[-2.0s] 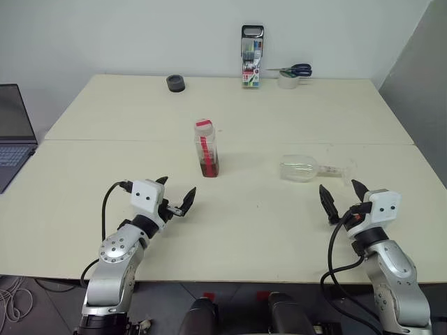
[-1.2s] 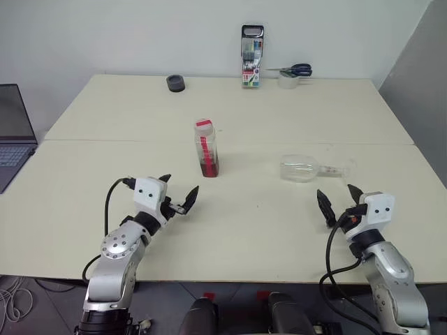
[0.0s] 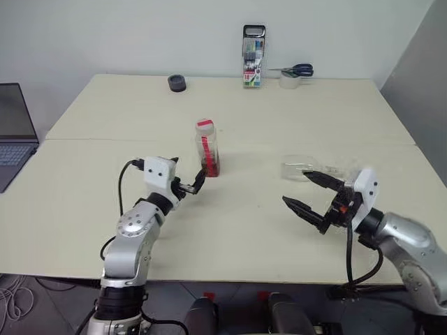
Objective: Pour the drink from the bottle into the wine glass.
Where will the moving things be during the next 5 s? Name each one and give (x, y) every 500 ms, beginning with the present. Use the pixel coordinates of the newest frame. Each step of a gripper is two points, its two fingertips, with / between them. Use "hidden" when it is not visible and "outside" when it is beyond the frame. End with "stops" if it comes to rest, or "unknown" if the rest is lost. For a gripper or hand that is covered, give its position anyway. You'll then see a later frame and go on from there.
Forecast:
left gripper: (178, 158)/(205, 167) (188, 155)/(215, 163) (192, 151)/(218, 157) (197, 148)/(223, 154) (199, 145)/(225, 150) (200, 140)/(226, 143) (202, 140)/(225, 143) (197, 140)/(218, 143) (197, 139)/(220, 144) (197, 135)/(224, 142) (198, 132)/(225, 139)
right gripper: (282, 197)/(302, 172) (282, 200)/(300, 174) (283, 203)/(299, 176) (283, 208)/(299, 180) (285, 216)/(299, 186) (284, 215)/(298, 185) (284, 214)/(297, 185) (283, 215)/(296, 185) (281, 216)/(294, 186) (280, 215)/(293, 186) (278, 213)/(291, 183)

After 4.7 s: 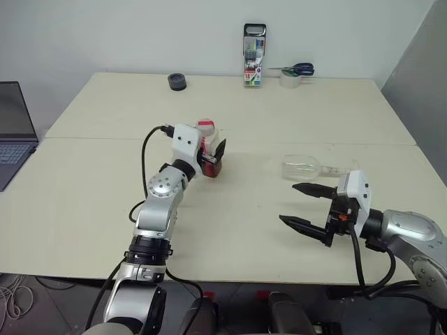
clear drink bottle with red stripe: (209, 151) (209, 151) (209, 152) (212, 154) (243, 167) (263, 174) (263, 174) (261, 175) (260, 175) (264, 169) (265, 168)
white bottle cap with red stripe: (205, 126) (206, 127) (206, 128) (209, 129) (244, 140) (265, 147) (266, 147) (265, 149) (264, 150) (267, 144) (269, 143)
left gripper: (198, 132)/(226, 139) (199, 133)/(224, 139) (200, 133)/(223, 139) (205, 134)/(225, 140) (248, 148)/(257, 160) (274, 156)/(276, 172) (275, 156)/(277, 172) (274, 157)/(277, 174) (274, 157)/(277, 174) (274, 152)/(278, 168) (276, 151)/(280, 167)
right gripper: (279, 216)/(292, 186) (277, 211)/(291, 181) (275, 207)/(290, 177) (275, 198)/(291, 169) (258, 168)/(280, 140) (247, 150)/(273, 124) (247, 149)/(268, 130) (250, 155)/(261, 139) (252, 161)/(265, 136) (244, 153)/(272, 130) (245, 143)/(279, 126)

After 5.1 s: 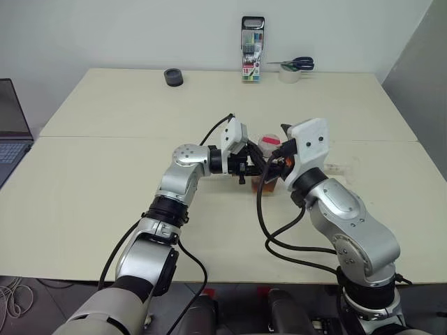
clear drink bottle with red stripe: (265, 168) (265, 169) (261, 171) (259, 167) (258, 166) (258, 165) (257, 168) (255, 167) (253, 166) stops
white bottle cap with red stripe: (270, 143) (270, 144) (264, 147) (262, 141) (262, 141) (262, 142) (259, 145) (257, 143) (256, 141) stops
left gripper: (276, 151)/(280, 167) (276, 151)/(280, 167) (273, 154)/(275, 172) (271, 150)/(274, 167) (271, 149)/(274, 166) (271, 150)/(273, 166) (269, 152)/(271, 170) (267, 151)/(270, 168) (266, 150)/(269, 167) stops
right gripper: (247, 140)/(281, 125) (251, 137)/(269, 128) (248, 163)/(256, 139) (246, 148)/(272, 128) (245, 141)/(269, 127) (243, 138)/(260, 128) (239, 158)/(251, 133) (240, 153)/(261, 123) (242, 152)/(266, 123) (245, 155)/(268, 125) (244, 149)/(269, 122)

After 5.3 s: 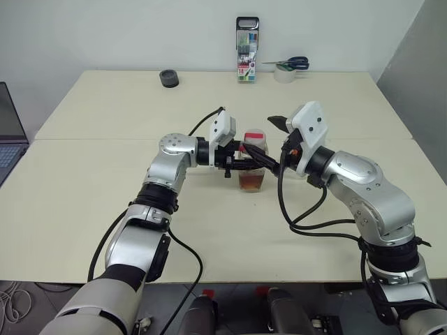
clear drink bottle with red stripe: (252, 164) (252, 164) (251, 164) (252, 164) (252, 165) (243, 161) (207, 143) (178, 140) (150, 137) (145, 136) (145, 136)
white bottle cap with red stripe: (254, 138) (254, 138) (254, 138) (255, 137) (260, 135) (284, 148) (323, 213) (324, 215) (325, 216) (325, 216) hidden
left gripper: (265, 148)/(267, 164) (265, 149)/(267, 165) (265, 149)/(267, 165) (265, 149)/(268, 165) (265, 150)/(268, 166) (255, 146)/(259, 161) (214, 127)/(222, 137) (178, 123)/(191, 131) (143, 119)/(160, 124) (131, 134)/(160, 141) (137, 149)/(164, 157)
right gripper: (242, 143)/(267, 118) (241, 146)/(265, 121) (237, 150)/(259, 126) (238, 144)/(256, 126) (245, 135)/(258, 124) (265, 149)/(282, 134) (293, 209)/(320, 200) (266, 193)/(290, 177) (239, 177)/(260, 153) (233, 177)/(252, 152) (244, 187)/(262, 162)

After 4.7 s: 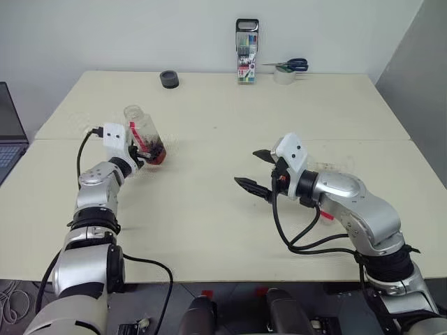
clear wine glass: (309, 165) (309, 165) (313, 166) (314, 167) (314, 167) (313, 166) (297, 148) (277, 144) (258, 148) (235, 145) (226, 144)
left gripper: (133, 137)/(161, 144) (139, 157)/(166, 165) (179, 179)/(198, 195) (206, 185)/(219, 208) (226, 188)/(233, 216) (229, 186)/(236, 214) (216, 177)/(228, 202) (205, 170)/(220, 193) (195, 164)/(213, 185) (180, 154)/(201, 174) (181, 135)/(204, 158)
right gripper: (234, 178)/(252, 153) (251, 193)/(268, 168) (285, 196)/(308, 172) (304, 190)/(326, 165) (318, 183)/(335, 156) (321, 175)/(330, 159) (301, 160)/(307, 155) (274, 159)/(281, 156) (253, 162)/(261, 159) (230, 159)/(240, 156) (220, 159)/(230, 155)

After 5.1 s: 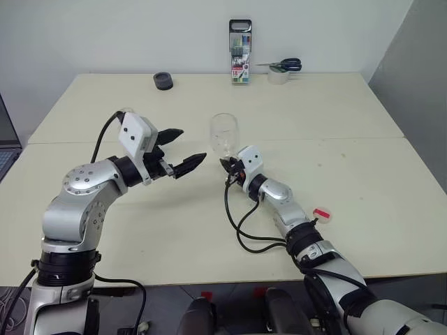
clear drink bottle with red stripe: (138, 137) (138, 137) (138, 137) (142, 137) (145, 136) (147, 135) (149, 135) (149, 135) (149, 135) (163, 128) (177, 121)
clear wine glass: (226, 144) (226, 144) (226, 144) (228, 145) (230, 145) (232, 145) stops
left gripper: (184, 131)/(207, 154) (186, 130)/(209, 154) (185, 133)/(207, 156) (172, 156)/(196, 173) (158, 172)/(184, 183) (147, 161)/(174, 172) (136, 151)/(164, 160) (135, 143)/(163, 153) (135, 137)/(163, 146) (152, 129)/(175, 138) (168, 121)/(188, 130)
right gripper: (219, 159)/(230, 156) (207, 167)/(233, 151) (212, 173)/(231, 156) (242, 194)/(258, 172) (256, 207)/(270, 180) (247, 204)/(261, 174) (238, 202)/(251, 169) (229, 197)/(242, 163) (223, 195)/(236, 160) (227, 189)/(241, 155) (230, 184)/(247, 150)

